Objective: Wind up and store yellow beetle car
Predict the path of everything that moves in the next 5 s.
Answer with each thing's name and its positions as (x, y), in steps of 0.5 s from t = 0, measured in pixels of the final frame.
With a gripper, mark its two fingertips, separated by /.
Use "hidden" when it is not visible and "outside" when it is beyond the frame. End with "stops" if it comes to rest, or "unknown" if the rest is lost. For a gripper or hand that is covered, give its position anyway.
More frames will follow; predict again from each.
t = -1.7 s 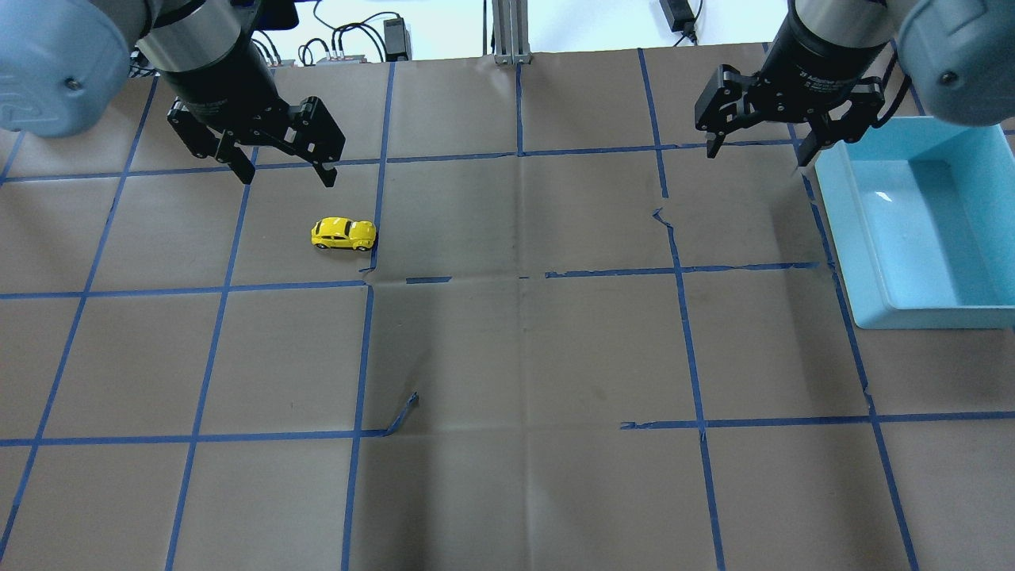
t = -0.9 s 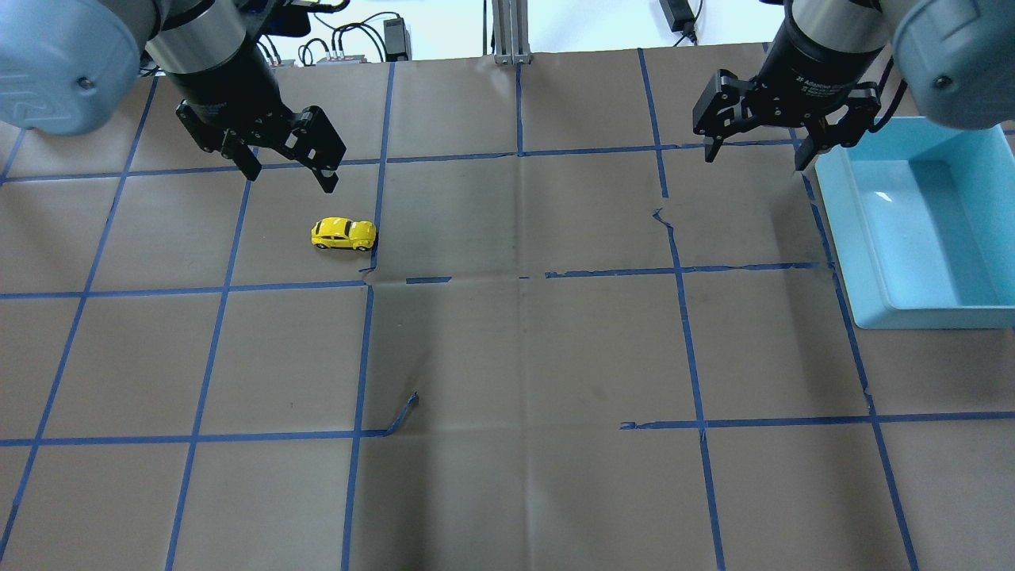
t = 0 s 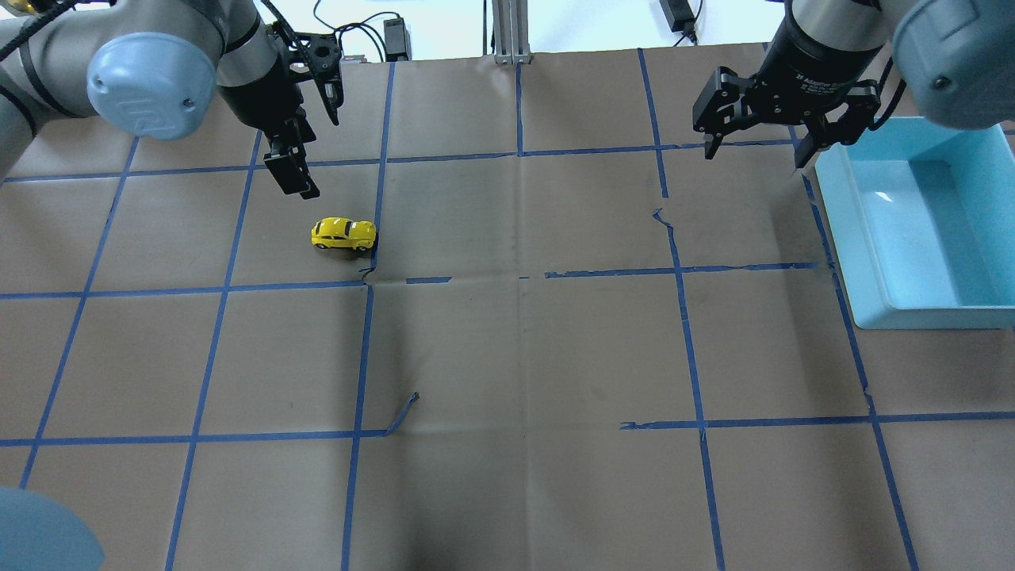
yellow beetle toy car: (343, 235) (343, 235) (343, 235) (343, 235) (343, 235) (350, 229) stops
robot's left gripper: (310, 144)/(313, 195) (326, 164)/(315, 210) (337, 182)/(324, 225) (344, 199)/(332, 241) (345, 206)/(335, 242) (343, 216)/(338, 234) (349, 206)/(346, 225) (360, 211)/(358, 230) stops

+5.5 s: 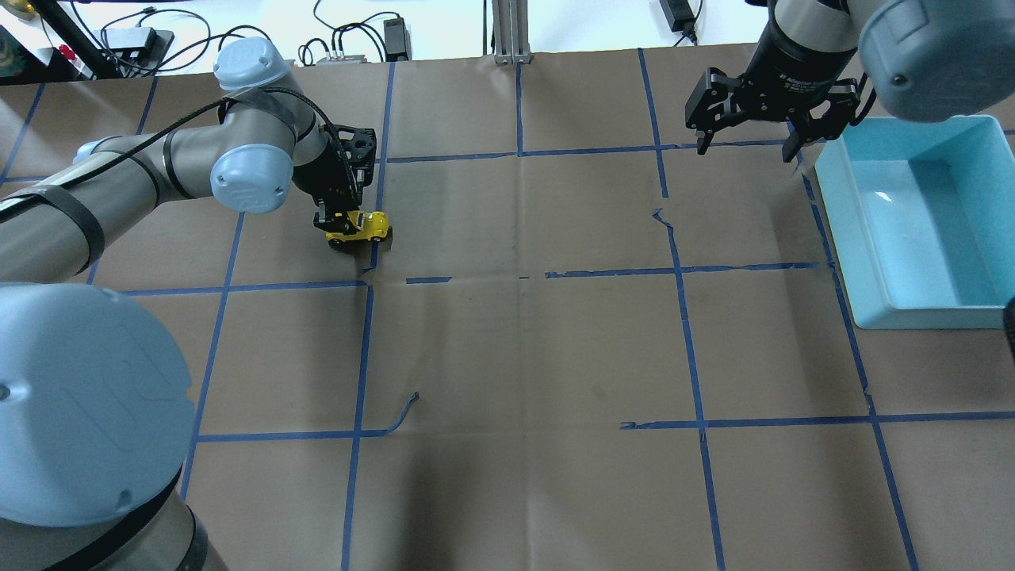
yellow beetle toy car: (357, 228) (348, 228) (340, 228) (333, 227) (327, 227) (320, 226) (312, 225) (306, 225) (302, 225) (295, 226) (289, 227)
robot's left gripper: (354, 213)/(352, 232) (344, 213)/(342, 232) (341, 213)/(338, 232) (332, 212)/(329, 230) (324, 212)/(322, 230) (318, 211)/(315, 229) (309, 210)/(306, 229) (304, 211)/(302, 229) (299, 211)/(297, 229) (292, 211)/(289, 230) (286, 212)/(283, 230)

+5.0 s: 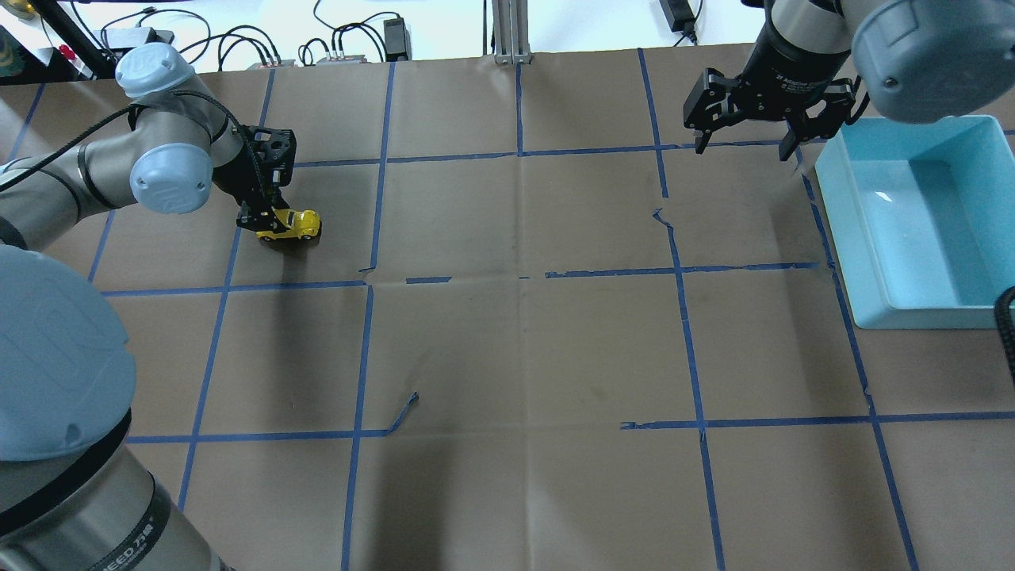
yellow beetle toy car: (289, 227) (280, 227) (270, 227) (263, 227) (256, 228) (251, 228) (251, 228) (339, 227) (559, 218) (729, 207) (780, 201)
robot's left gripper: (285, 212)/(282, 230) (278, 212)/(275, 231) (268, 213)/(264, 231) (260, 214)/(256, 232) (254, 214)/(251, 233) (248, 215)/(244, 233) (246, 215)/(242, 234) (243, 187)/(237, 229) (275, 159)/(293, 204) (246, 150)/(303, 173) (241, 166)/(314, 167)

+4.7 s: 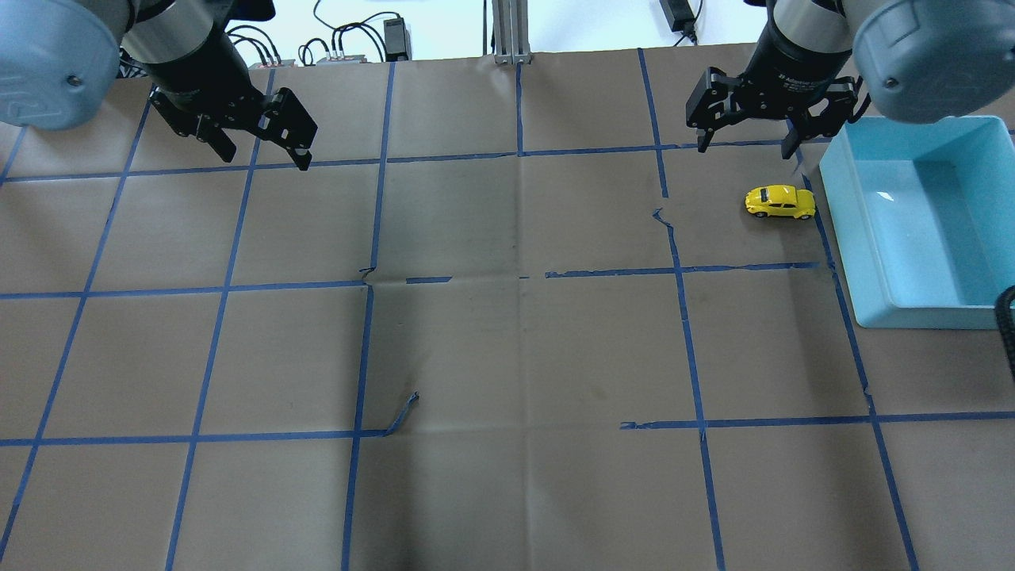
yellow beetle toy car: (780, 201) (780, 201) (780, 201) (780, 201) (780, 201) (780, 201) (780, 201) (780, 199) (782, 176) (783, 153) (849, 133)
robot's right gripper: (705, 146)/(781, 153) (711, 152)/(784, 144) (741, 167)/(791, 127) (776, 188)/(797, 142) (805, 208)/(816, 163) (805, 207)/(814, 162) (794, 208)/(799, 162) (781, 208)/(782, 164) (776, 203)/(777, 180) (771, 170)/(773, 145) (842, 138)/(843, 113)

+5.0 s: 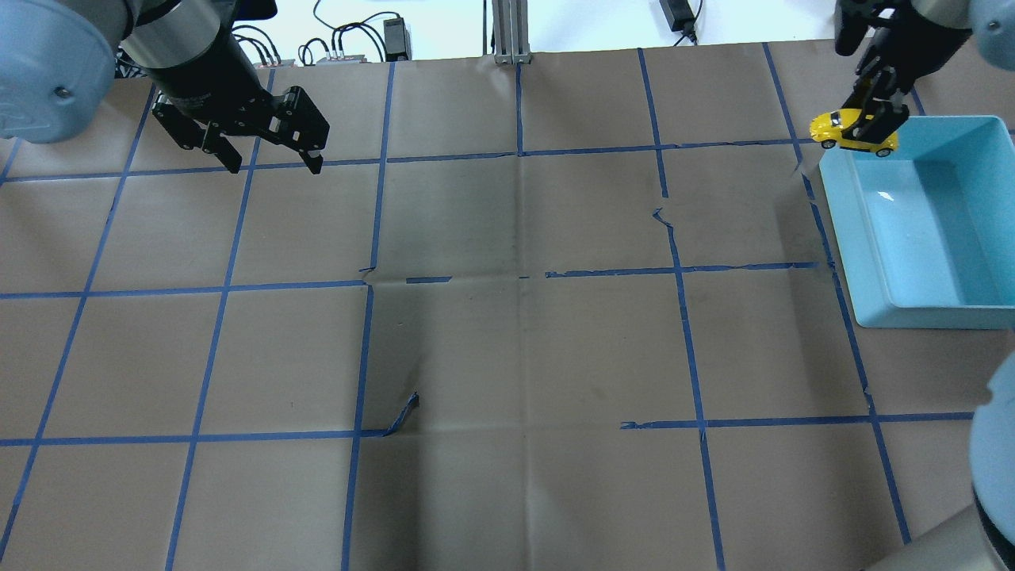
yellow beetle toy car: (853, 132) (932, 181) (966, 204) (966, 215) (952, 237) (935, 247) stops
robot's right gripper: (847, 140)/(848, 114) (934, 187)/(929, 162) (960, 208)/(964, 185) (954, 204)/(978, 194) (940, 221)/(971, 222) (930, 228)/(960, 230) (931, 204)/(996, 208) (934, 154)/(1007, 156) (860, 107)/(945, 110) (726, 139)/(810, 131) (700, 188)/(784, 177)

